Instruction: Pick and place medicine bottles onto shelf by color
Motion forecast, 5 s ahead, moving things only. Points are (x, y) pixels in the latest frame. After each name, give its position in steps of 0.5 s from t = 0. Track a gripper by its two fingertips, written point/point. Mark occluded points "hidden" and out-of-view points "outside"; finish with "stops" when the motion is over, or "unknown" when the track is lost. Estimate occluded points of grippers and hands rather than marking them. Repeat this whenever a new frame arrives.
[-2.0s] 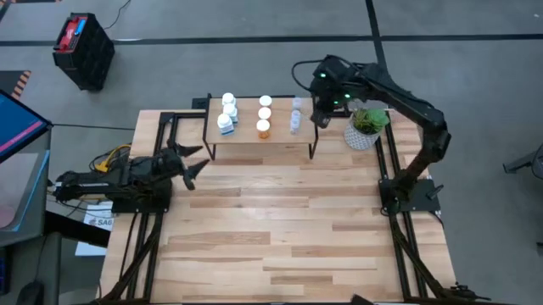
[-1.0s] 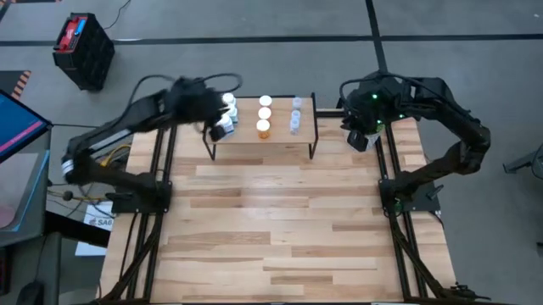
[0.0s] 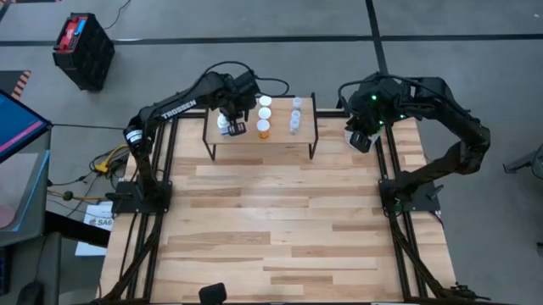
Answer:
robot's left gripper: (236, 113)/(236, 113) (242, 107)/(242, 107) (245, 121)/(245, 121) (231, 136)/(231, 136) (226, 139)/(226, 139) (219, 147)/(219, 147) (220, 136)/(220, 136) (220, 129)/(220, 129) (220, 129)/(220, 129) (210, 136)/(210, 136) (205, 157)/(205, 157)
robot's right gripper: (344, 129)/(346, 124) (344, 129)/(346, 124) (344, 129)/(346, 124) (344, 130)/(346, 124) (344, 130)/(347, 124) (344, 129)/(346, 124) (340, 131)/(342, 125) (341, 132)/(343, 126) (342, 132)/(344, 127) (342, 133)/(344, 128) (341, 141)/(342, 135)

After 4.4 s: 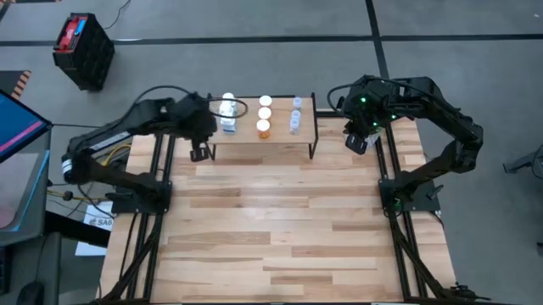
robot's left gripper: (212, 134)/(212, 134) (206, 153)/(206, 153) (209, 168)/(209, 168) (212, 175)/(212, 175) stops
robot's right gripper: (342, 133)/(344, 128) (341, 140)/(342, 134) (341, 142)/(342, 136) (341, 142)/(342, 136) (350, 159)/(350, 153) (351, 173)/(350, 167) (342, 181)/(342, 176) (339, 185)/(339, 179) stops

